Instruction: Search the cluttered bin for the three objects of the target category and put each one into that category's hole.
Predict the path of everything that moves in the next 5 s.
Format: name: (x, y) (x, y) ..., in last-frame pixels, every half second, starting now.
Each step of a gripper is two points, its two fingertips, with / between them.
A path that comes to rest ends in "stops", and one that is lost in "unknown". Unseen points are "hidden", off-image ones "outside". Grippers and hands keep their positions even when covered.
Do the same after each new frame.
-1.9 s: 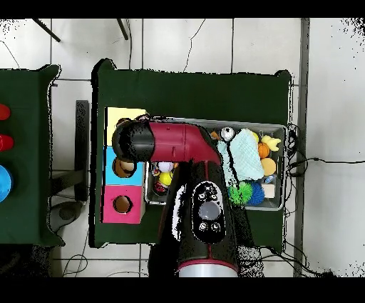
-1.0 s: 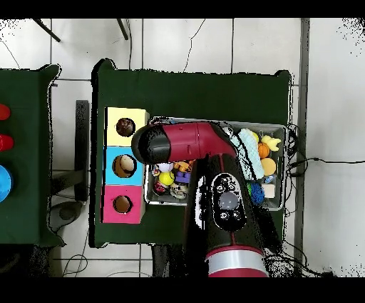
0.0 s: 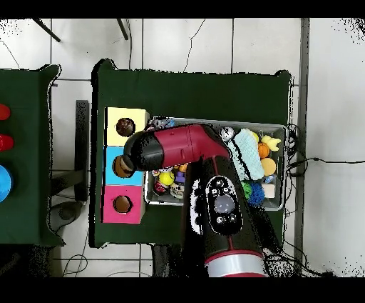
gripper: (160, 132)/(171, 138) (159, 145)/(169, 151) (160, 145)/(170, 152) (163, 149)/(173, 155) (169, 150)/(179, 155) (170, 146)/(180, 150) (162, 146)/(172, 150) (157, 146)/(167, 150) (157, 145)/(167, 149) (158, 147)/(169, 150) (161, 161)/(172, 164)

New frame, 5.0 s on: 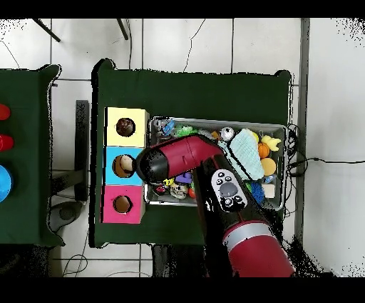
gripper: (161, 161)/(172, 164) (162, 168)/(173, 169) (158, 173)/(168, 173) (157, 173)/(167, 173) (155, 166)/(166, 167) (152, 157)/(163, 158) (153, 153)/(163, 154) (153, 154)/(164, 155) (158, 153)/(159, 153) (159, 150)/(159, 150) (159, 147)/(159, 147)

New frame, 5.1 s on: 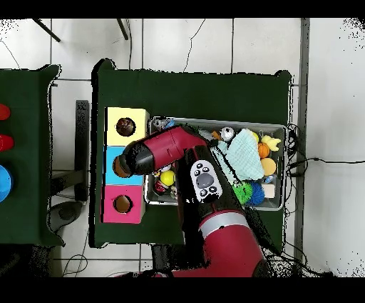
gripper: (159, 146)/(159, 146) (159, 145)/(159, 145) (160, 145)/(160, 145) (175, 147)/(175, 147) (214, 151)/(214, 151) (210, 150)/(210, 150) (189, 148)/(189, 148) (172, 155)/(172, 155) (164, 157)/(164, 157) (163, 152)/(163, 152) (166, 152)/(166, 152)

